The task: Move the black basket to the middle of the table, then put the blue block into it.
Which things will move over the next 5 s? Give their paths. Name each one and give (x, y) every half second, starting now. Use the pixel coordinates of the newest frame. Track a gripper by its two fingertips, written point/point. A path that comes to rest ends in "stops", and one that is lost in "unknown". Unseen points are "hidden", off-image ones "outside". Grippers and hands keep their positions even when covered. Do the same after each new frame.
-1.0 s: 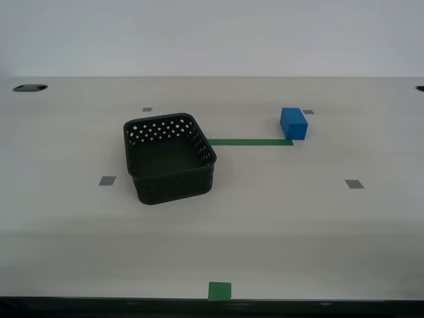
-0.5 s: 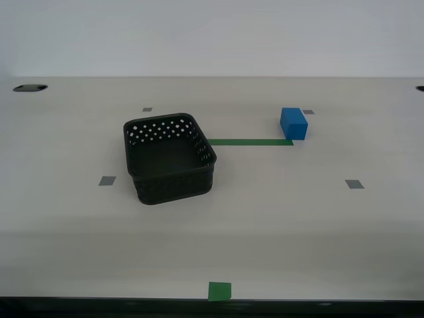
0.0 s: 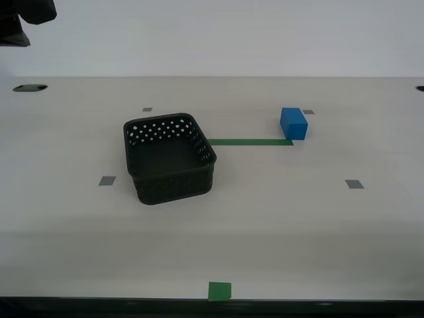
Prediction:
black basket: (170, 159) (170, 159) (170, 159) (170, 159) (170, 159) (170, 159) (170, 159) (171, 153) (185, 132) (213, 120) (219, 128)
left gripper: (27, 46)/(30, 44) (41, 84)/(45, 81) (100, 111)/(104, 108) (119, 121)/(123, 119) (106, 128)/(113, 127) (110, 134)/(128, 129) (111, 153)/(140, 145) (125, 163)/(145, 156) (147, 131)/(153, 129) (177, 111)/(185, 109) (185, 109)/(202, 105)

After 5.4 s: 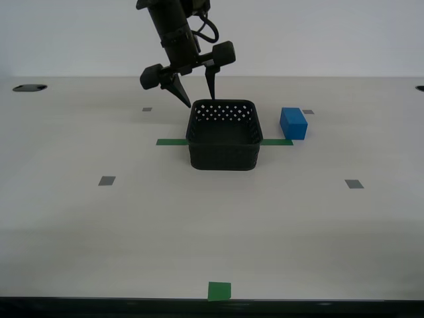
blue block: (293, 123) (293, 123) (293, 123) (293, 123) (294, 118) (294, 105) (251, 88) (228, 78) (222, 112) (221, 124) (221, 124)
left gripper: (190, 107)/(214, 101) (158, 20)/(176, 24) (137, 23)/(154, 27) (134, 20)/(150, 25) (132, 19)/(148, 24) (131, 19)/(147, 24) (133, 19)/(148, 23) stops
right gripper: outside (380, 25)/(395, 28) (311, 74)/(339, 81) (291, 94)/(318, 99) (279, 105)/(305, 108) (280, 103)/(304, 103) (236, 91)/(259, 91) (213, 81)/(237, 82) (205, 78)/(234, 84) stops

